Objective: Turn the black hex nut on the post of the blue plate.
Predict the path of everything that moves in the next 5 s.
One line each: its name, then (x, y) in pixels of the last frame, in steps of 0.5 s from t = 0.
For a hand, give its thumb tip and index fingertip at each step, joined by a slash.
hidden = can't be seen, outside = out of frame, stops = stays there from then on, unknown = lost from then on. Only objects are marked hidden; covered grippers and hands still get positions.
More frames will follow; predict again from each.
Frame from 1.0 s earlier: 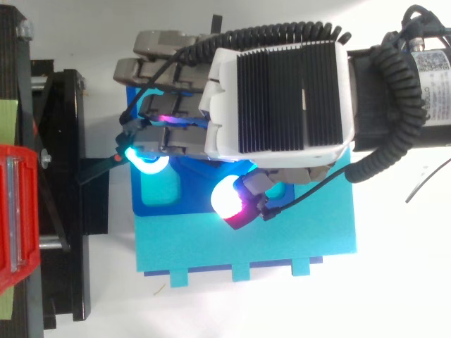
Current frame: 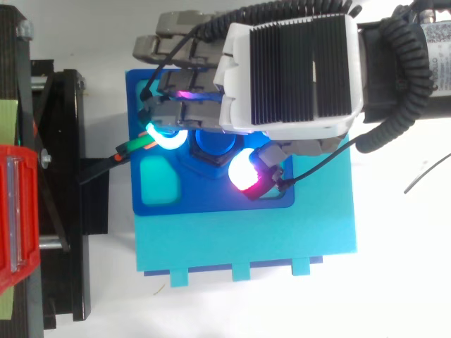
five-fingered robot hand with glowing fingertips: (242, 174)/(168, 139) (243, 173)/(169, 138) (243, 175)/(168, 137) (247, 196)/(172, 141) (307, 194)/(229, 130) (374, 189)/(291, 112) (405, 197)/(313, 113) (433, 210)/(331, 116) (440, 220)/(335, 124) (446, 231)/(340, 133) (450, 239)/(342, 139)

